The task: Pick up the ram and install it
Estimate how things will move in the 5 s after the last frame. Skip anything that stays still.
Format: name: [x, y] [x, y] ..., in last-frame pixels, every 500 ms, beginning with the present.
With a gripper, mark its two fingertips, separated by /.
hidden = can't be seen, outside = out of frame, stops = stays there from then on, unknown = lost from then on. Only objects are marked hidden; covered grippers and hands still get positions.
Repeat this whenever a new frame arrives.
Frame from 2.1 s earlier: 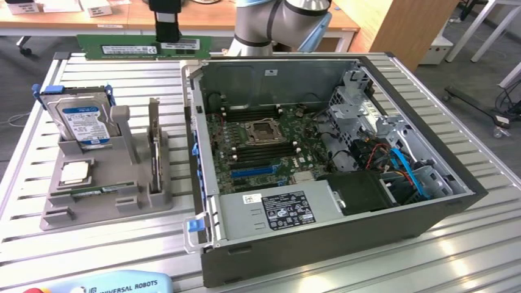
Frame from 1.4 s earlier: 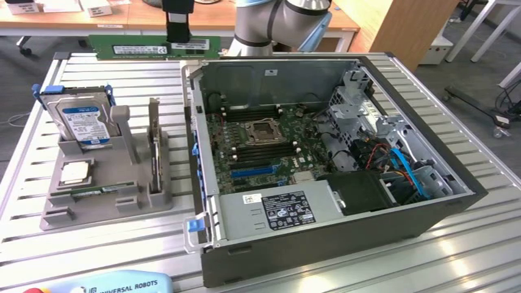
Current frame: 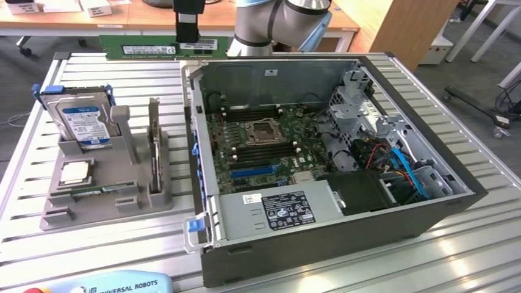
green RAM stick: [164, 47] [167, 47] [170, 47] [173, 47] [177, 47] [189, 47] [202, 47] [218, 47] [234, 47] [250, 47] [267, 48]
black robot gripper: [187, 42]/[189, 40] [190, 42]/[192, 40] [193, 42]/[194, 40] [195, 42]/[197, 40] [200, 42]/[201, 40] [211, 42]/[212, 40] [224, 42]/[225, 40] [241, 43]/[241, 40] [258, 43]/[256, 41] [274, 43]/[272, 41] [290, 44]/[288, 41]

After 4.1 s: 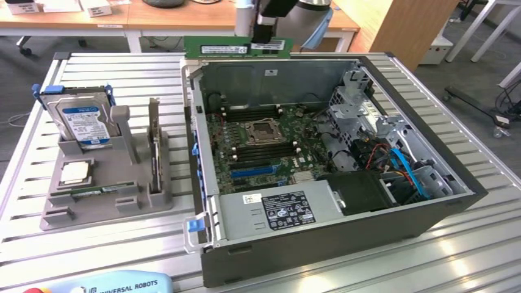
green RAM stick: [238, 47] [254, 47] [270, 48] [286, 48] [297, 48] [300, 48] [299, 47] [298, 45] [296, 44] stops
black robot gripper: [261, 43]/[260, 41] [277, 43]/[275, 41] [293, 44]/[291, 41] [309, 44]/[306, 42] [320, 44]/[317, 42] [323, 44]/[319, 42] [322, 43]/[319, 40] [320, 41]/[317, 39] [318, 40]/[315, 37] stops

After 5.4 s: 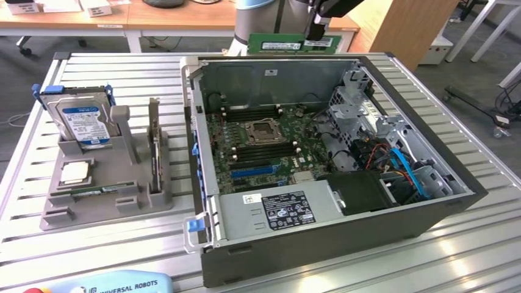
green RAM stick: [293, 45] [292, 50] [290, 56] [290, 57] [289, 57] [289, 57] [288, 58] [288, 58] [287, 61] stops
black robot gripper: [314, 41]/[312, 38] [313, 46]/[310, 44] [311, 52]/[309, 49] [310, 53]/[308, 51] [310, 53]/[307, 51] [309, 54]/[307, 51] [309, 54]/[306, 51] [308, 54]/[306, 52] [308, 57]/[305, 54] stops

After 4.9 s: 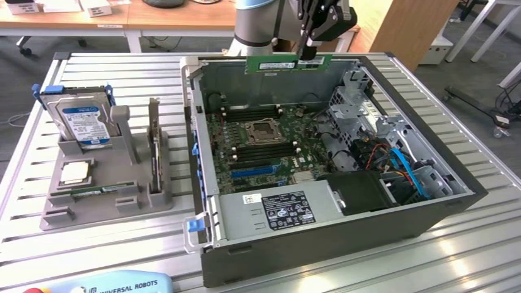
green RAM stick: [287, 64] [287, 64] [286, 63] [284, 63] [283, 68] [282, 71] [282, 72] [281, 71] [279, 71] [278, 73] [277, 77]
black robot gripper: [308, 60]/[305, 58] [307, 60]/[304, 57] [305, 59]/[303, 57] [304, 59]/[302, 57] [302, 63]/[300, 61] [301, 67]/[298, 64] [300, 68]/[298, 66] [300, 68]/[297, 66] [298, 68]/[295, 65] [296, 70]/[294, 68] [295, 73]/[293, 71]

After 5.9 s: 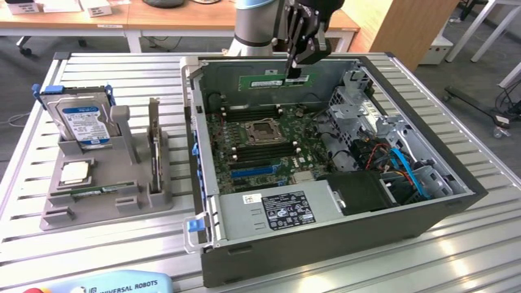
green RAM stick: [275, 82] [277, 83] [280, 83] [281, 84] [281, 85] [281, 86] [281, 87] [281, 89] [280, 91] stops
black robot gripper: [293, 79]/[291, 77] [295, 80]/[293, 77] [298, 80]/[295, 78] [300, 81]/[297, 78] [300, 82]/[297, 79] [299, 83]/[297, 81] [299, 85]/[296, 83] [298, 87]/[296, 84] [298, 88]/[295, 86] stops

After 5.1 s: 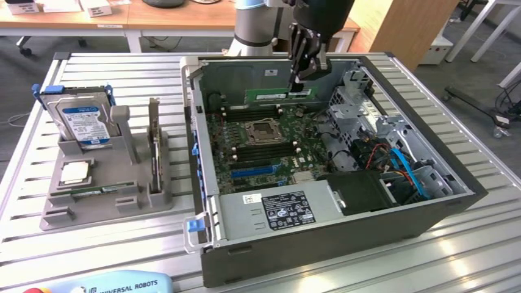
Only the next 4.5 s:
green RAM stick: [280, 95] [280, 98] [280, 98] [279, 98] [279, 99] [278, 101] [278, 102] [277, 104] stops
black robot gripper: [297, 92]/[295, 90] [297, 94]/[294, 92] [296, 95]/[294, 92] [296, 94]/[293, 92] [295, 96]/[292, 93] [294, 97]/[292, 95] [293, 99]/[291, 97] [293, 102]/[290, 99] [292, 104]/[290, 101] [291, 106]/[289, 103]

